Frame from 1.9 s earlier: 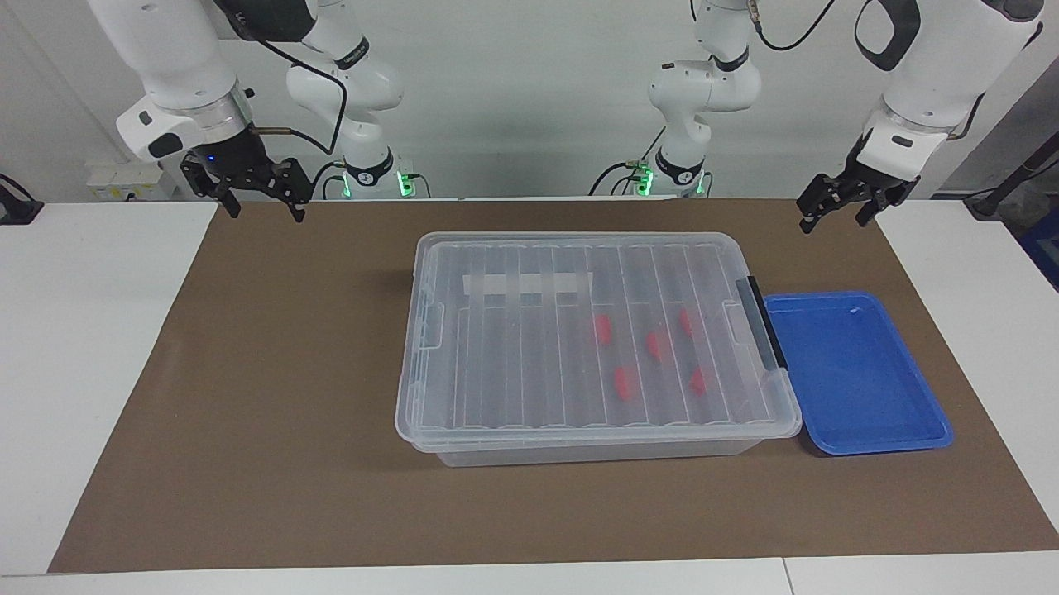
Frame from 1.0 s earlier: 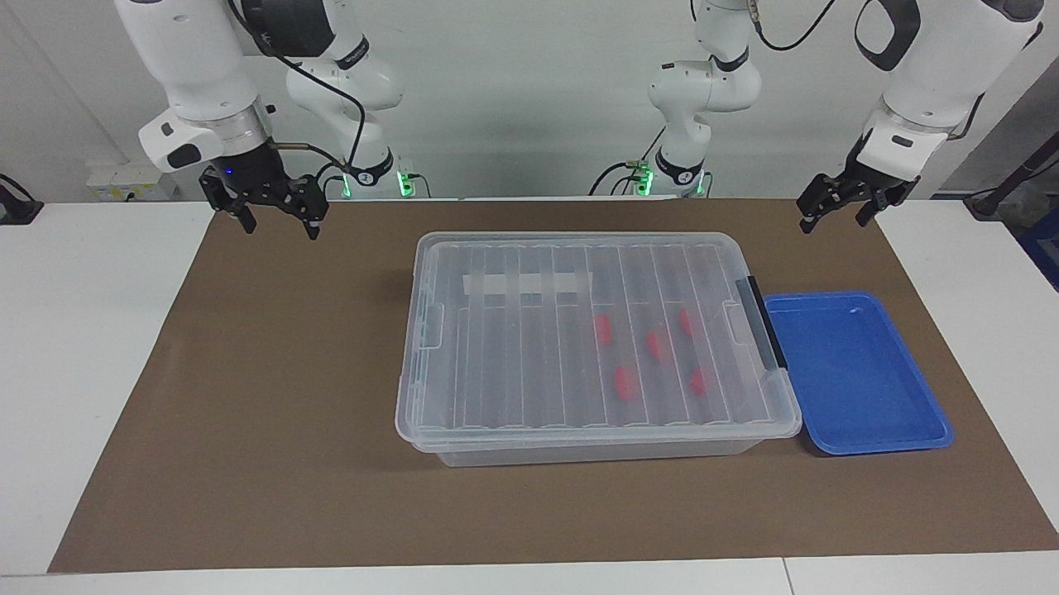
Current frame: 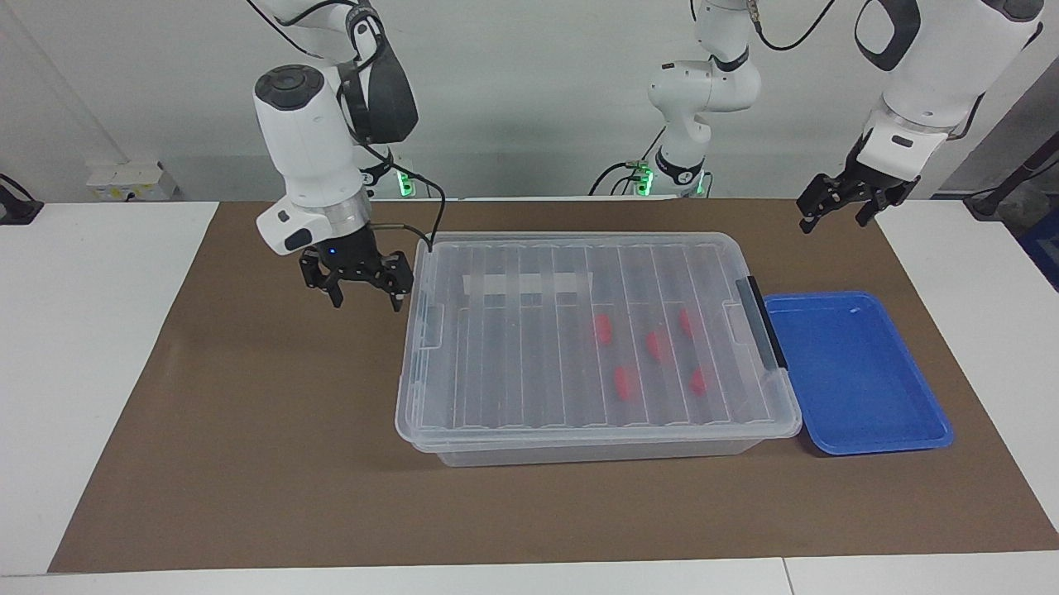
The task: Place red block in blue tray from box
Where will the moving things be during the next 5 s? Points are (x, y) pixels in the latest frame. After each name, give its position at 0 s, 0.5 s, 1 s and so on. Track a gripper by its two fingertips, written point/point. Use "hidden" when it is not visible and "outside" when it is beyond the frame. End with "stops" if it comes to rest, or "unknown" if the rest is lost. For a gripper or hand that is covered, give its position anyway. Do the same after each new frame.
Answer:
clear plastic box lid: (586, 332) (586, 332) (586, 332) (578, 332) (540, 334) (509, 334) (477, 334) (457, 334) (449, 334) stops
robot's left gripper: (810, 228)/(861, 221) (810, 228)/(861, 221) (810, 228)/(861, 221) (810, 228)/(861, 221) (809, 228)/(860, 221) (807, 226)/(858, 218) (749, 247)/(792, 230) (685, 316)/(726, 299) (668, 347)/(707, 330) (639, 366)/(675, 348) (643, 363)/(681, 349)
robot's right gripper: (353, 310)/(407, 313) (379, 318)/(430, 319) (376, 315)/(427, 316) (353, 315)/(404, 316) (320, 319)/(372, 318) (283, 320)/(335, 318) (256, 321)/(310, 317) (242, 320)/(295, 315) (236, 320)/(289, 315) (232, 313)/(286, 309) (263, 276)/(319, 275)

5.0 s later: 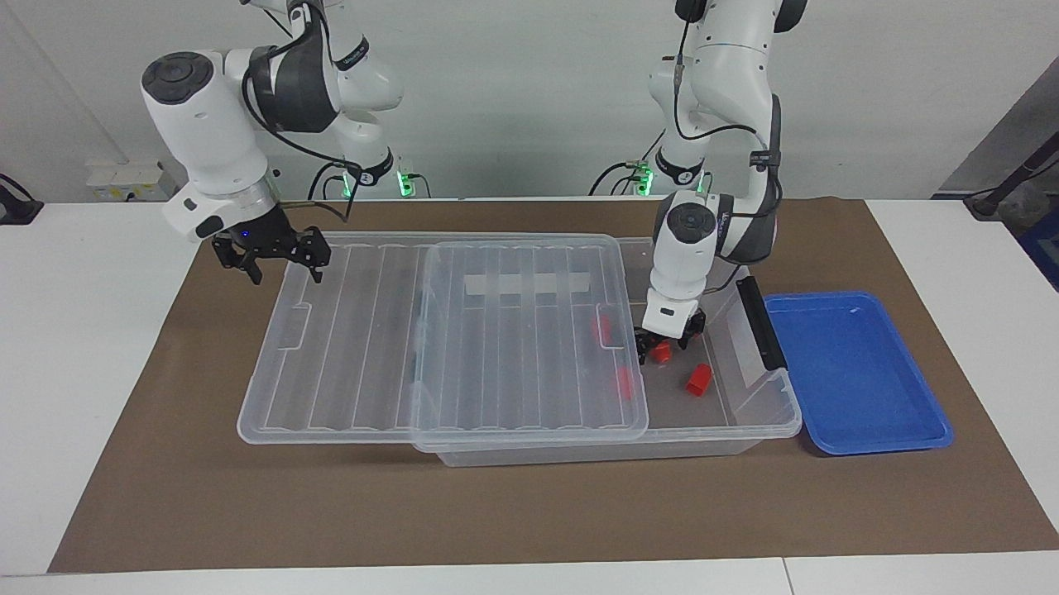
clear plastic box lid: (447, 334) (447, 334) (447, 334) (447, 334) (447, 334) (447, 334) (447, 334) (447, 334) (448, 334) (459, 334) (502, 334)
red block: (662, 350) (666, 349) (695, 329) (777, 287) (865, 297) (868, 335) (852, 352) (842, 358) stops
robot's left gripper: (643, 363)/(681, 349) (655, 359)/(669, 354) (684, 337)/(699, 331) (765, 289)/(783, 284) (869, 296)/(888, 295) (854, 339)/(871, 339) (839, 363)/(856, 362) (831, 365)/(847, 364) (829, 365)/(848, 365) (824, 364)/(855, 363) (850, 326)/(885, 328)
robot's right gripper: (265, 272)/(322, 271) (260, 245)/(321, 246) (250, 243)/(312, 244) (253, 241)/(313, 244) (253, 241)/(313, 244) (252, 242)/(312, 244) (251, 242)/(312, 244) (244, 285)/(259, 286) (243, 318)/(244, 318) (266, 326)/(267, 326) (324, 324)/(324, 324)

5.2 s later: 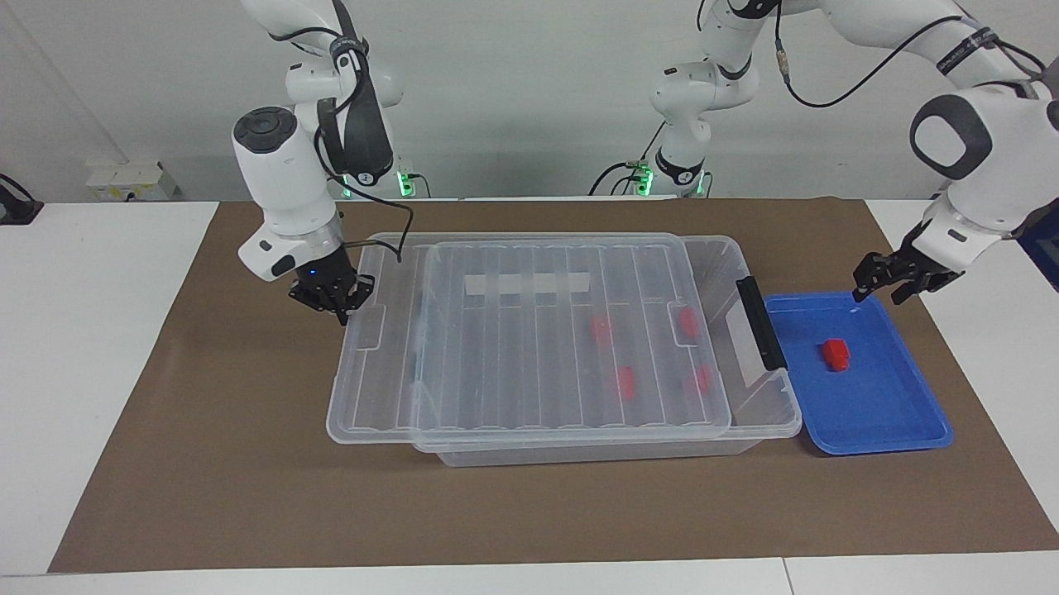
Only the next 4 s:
clear plastic box lid: (526, 334) (547, 333) (568, 333) (586, 332) stops
robot's left gripper: (861, 296)/(897, 298) (830, 218)/(889, 220) (804, 222)/(862, 226) stops
robot's right gripper: (345, 322)/(345, 322) (389, 313)/(389, 313) (403, 309)/(404, 309) (406, 308)/(407, 308) (342, 291)/(356, 291) (268, 254)/(326, 256) (253, 232)/(315, 234) stops

